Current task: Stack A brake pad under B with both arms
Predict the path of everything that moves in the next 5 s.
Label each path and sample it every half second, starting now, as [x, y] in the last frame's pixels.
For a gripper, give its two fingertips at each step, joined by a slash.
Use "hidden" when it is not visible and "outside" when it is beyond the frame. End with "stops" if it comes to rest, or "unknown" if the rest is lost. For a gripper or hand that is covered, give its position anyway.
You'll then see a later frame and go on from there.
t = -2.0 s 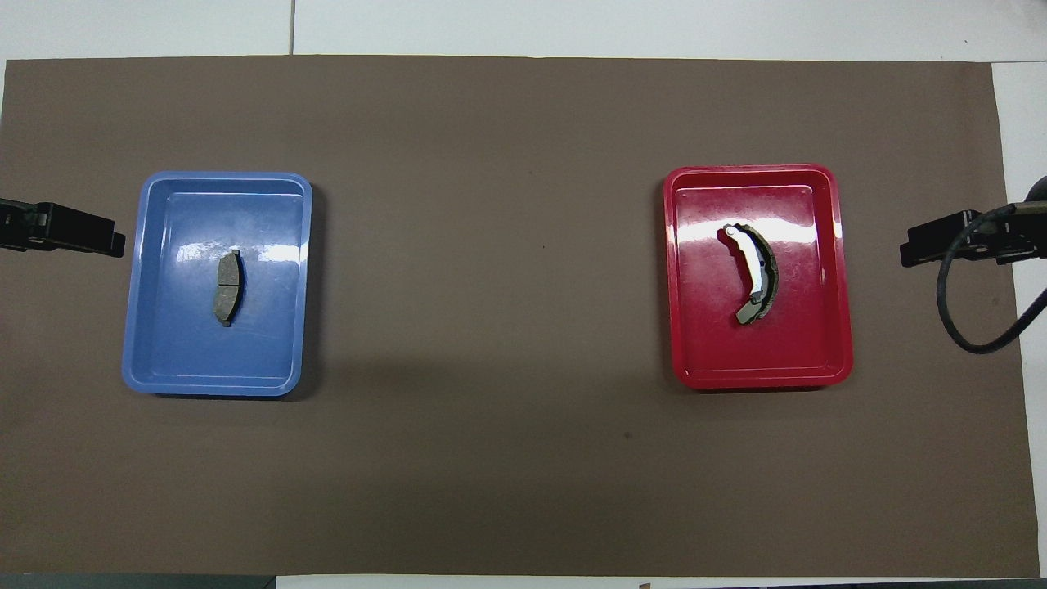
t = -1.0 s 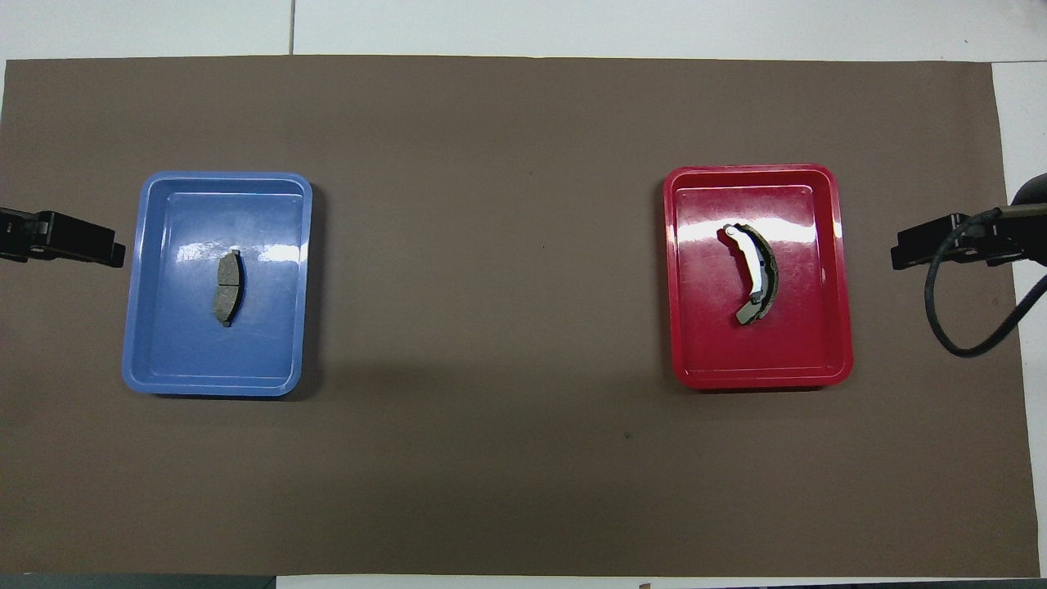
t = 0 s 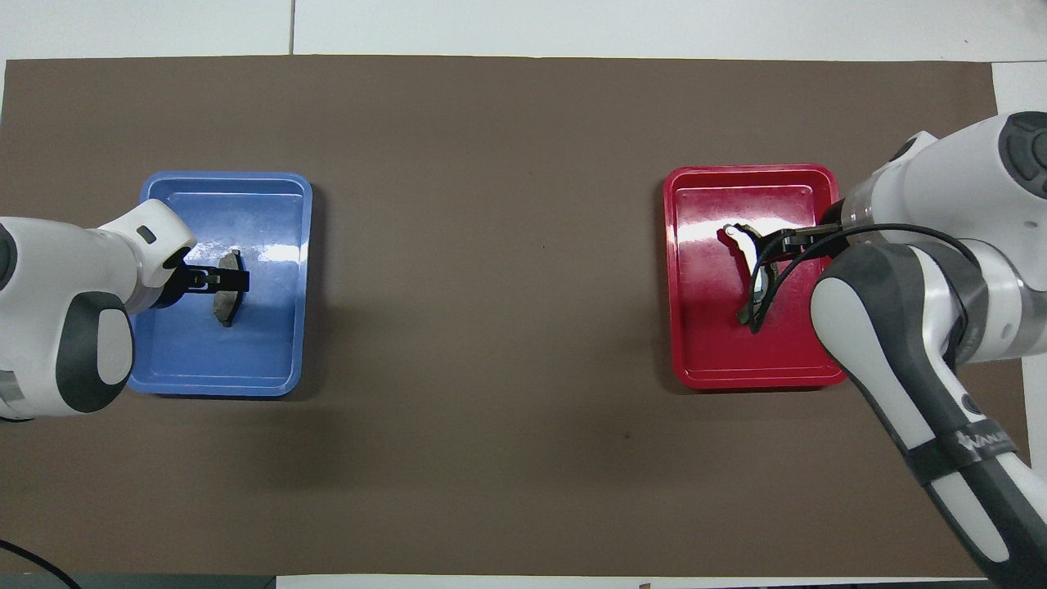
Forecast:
small grey brake pad: [227, 288] [227, 288] [227, 288] [221, 289] [207, 267] [349, 277] [466, 285] hidden hidden hidden hidden
robot's left gripper: [240, 280]/[179, 279] [256, 282]/[200, 282] [247, 288]/[202, 288] [229, 290]/[205, 290] [214, 267]/[188, 266] [360, 239]/[332, 242] [481, 280]/[453, 284] [542, 302]/[517, 305] [547, 303]/[523, 306] [547, 305]/[523, 307] [552, 297]/[507, 302]
robot's right gripper: [829, 252]/[763, 257] [802, 260]/[745, 264] [789, 269]/[738, 272] [784, 273]/[737, 276] [781, 275]/[739, 278] [781, 277]/[744, 280] [780, 277]/[748, 280] [776, 279]/[751, 281] [784, 261]/[758, 263] stops

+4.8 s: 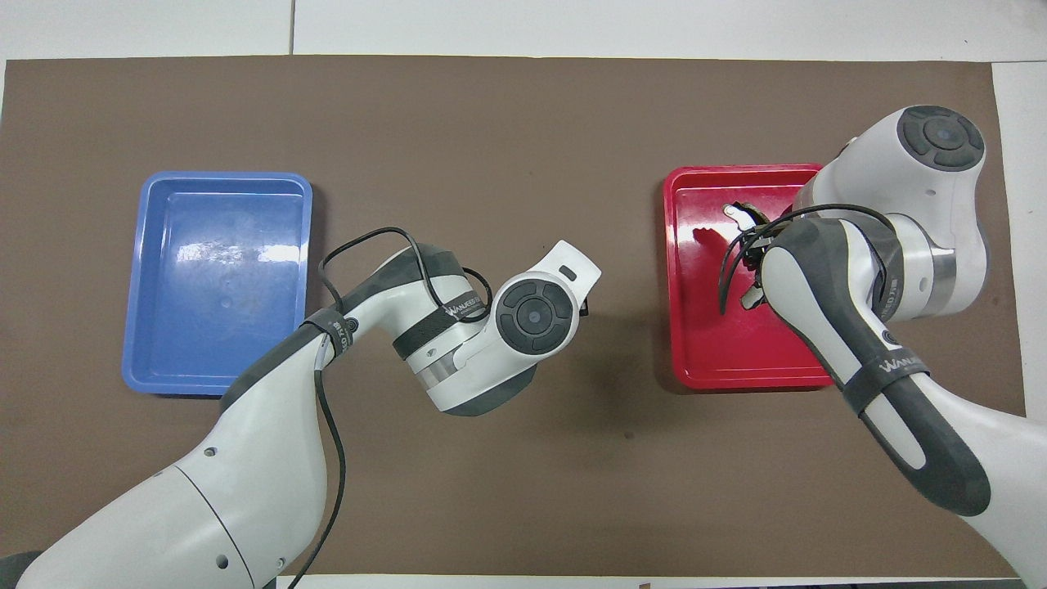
long curved brake shoe: [757, 257] [734, 252] [696, 252] [591, 272] [545, 294] [538, 304] stops
robot's left gripper: [549, 303]/[518, 307] [539, 273]/[481, 283] [436, 254]/[368, 261] [265, 250]/[183, 252] [123, 265]/[29, 273] stops
robot's right gripper: [777, 261]/[751, 264] [778, 258]/[752, 261] [726, 255]/[699, 259] [607, 284]/[579, 285] [567, 305]/[541, 306] [563, 315]/[537, 316] [561, 310]/[536, 311] [563, 311]/[538, 312] [565, 311]/[536, 312] [584, 291]/[524, 291] [747, 263]/[674, 253]

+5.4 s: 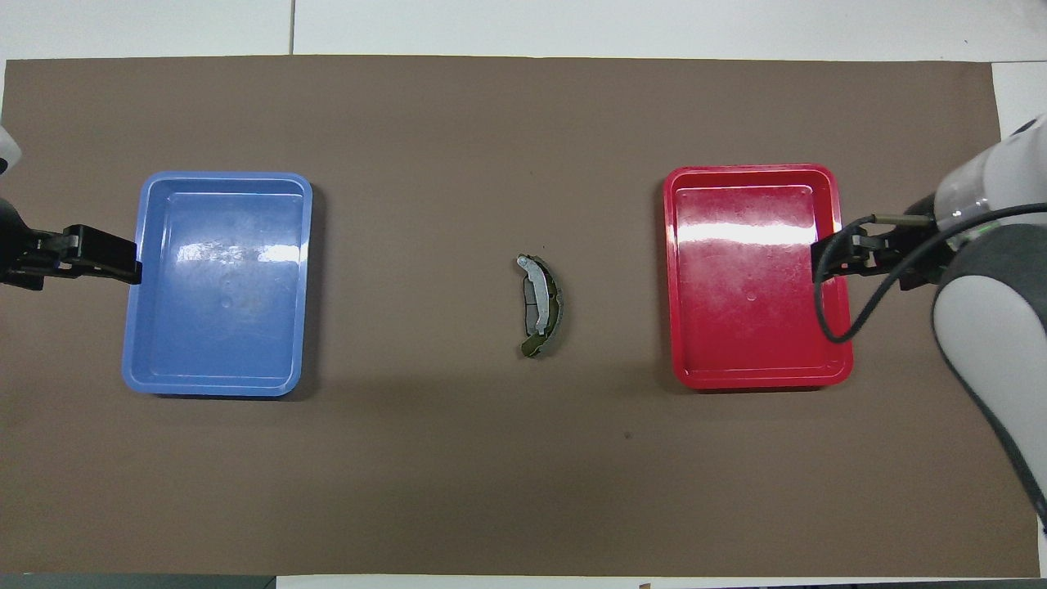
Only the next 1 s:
robot's right gripper: [899, 281]/[817, 275] [998, 302]/[909, 300] [1040, 298]/[948, 294]

